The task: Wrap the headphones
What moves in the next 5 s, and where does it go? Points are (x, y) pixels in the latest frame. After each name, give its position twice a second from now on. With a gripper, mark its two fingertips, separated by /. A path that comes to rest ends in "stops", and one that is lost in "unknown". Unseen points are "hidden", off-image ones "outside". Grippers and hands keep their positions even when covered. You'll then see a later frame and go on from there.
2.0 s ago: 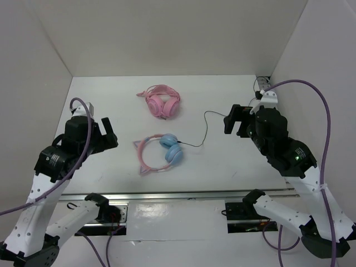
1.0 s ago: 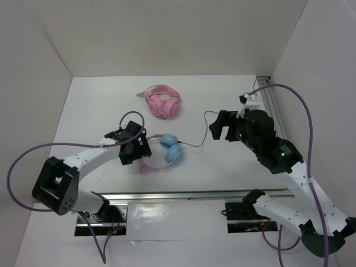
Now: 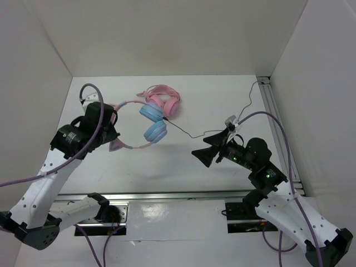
blue and pink cat-ear headphones with black cable: (139, 125) (135, 120) (132, 117) (128, 118) (130, 127) (166, 162) (174, 170) (171, 157) (160, 121) (148, 85) (137, 90)
robot's left gripper: (113, 132)/(115, 132) (107, 125)/(109, 125) (105, 124)/(106, 124) (100, 121)/(102, 120) (109, 126)/(110, 126) (166, 156)/(167, 157) (161, 150)/(162, 152) (157, 137)/(158, 139) (138, 117)/(140, 118) (121, 91)/(122, 90) (109, 97)/(110, 96)
robot's right gripper: (192, 150)/(203, 139) (183, 145)/(193, 132) (179, 138)/(186, 132) (180, 135)/(180, 135) (192, 135)/(192, 135) (201, 135)/(201, 135) (193, 138)/(193, 138) (165, 145)/(171, 137) (152, 147)/(154, 144) (148, 171)/(148, 171) (143, 177)/(143, 177)

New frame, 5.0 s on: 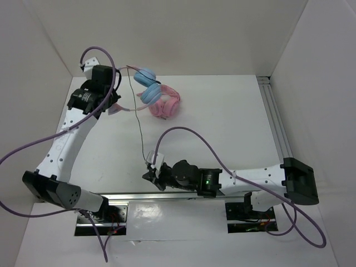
blue and pink cat-ear headphones with black cable: (137, 90) (158, 137) (163, 154) (168, 154) (166, 138) (166, 107) (163, 102) (159, 100) (144, 99) (159, 138) (164, 164)
robot's left gripper: (109, 97)/(110, 96) (137, 137)/(138, 137) (152, 154)/(154, 154) (147, 141)/(149, 142) (143, 128)/(144, 128) (139, 104)/(141, 104) (135, 103)/(136, 103) (130, 102)/(131, 101) (114, 102)/(115, 101) (139, 133)/(140, 133) (145, 154)/(146, 155)
robot's right gripper: (143, 176)/(143, 176) (157, 139)/(157, 139) (194, 110)/(194, 110) (202, 104)/(202, 104) (180, 122)/(180, 122) (163, 138)/(163, 138) (160, 144)/(162, 142) (160, 145)/(160, 145) (147, 175)/(147, 175) (150, 167)/(150, 167) (184, 145)/(184, 145)

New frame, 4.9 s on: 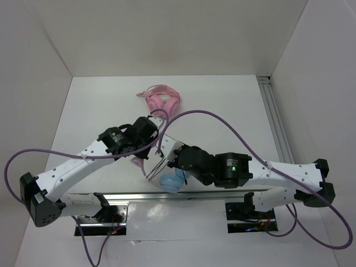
blue and pink cat-ear headphones with black cable: (163, 167) (167, 158) (166, 158) (164, 151) (159, 136) (161, 125) (201, 119) (211, 116) (214, 110) (216, 106) (217, 106)
robot's left gripper: (146, 152)/(147, 152) (146, 149)/(148, 150) (146, 146)/(147, 147) (143, 136)/(145, 137) (135, 120)/(137, 121) (138, 120)/(139, 121) (181, 116)/(183, 116) (192, 118)/(193, 118) (193, 115)/(194, 114) (195, 115)/(201, 110) (194, 113)/(207, 103)
robot's right gripper: (176, 147)/(176, 147) (191, 132)/(191, 132) (184, 132)/(185, 131) (191, 130)/(197, 124) (196, 126)/(209, 118) (223, 108)/(244, 108) (231, 104)/(253, 107) (227, 111)/(249, 113) (220, 119)/(239, 119) (217, 124)/(235, 123) (215, 126)/(233, 123)

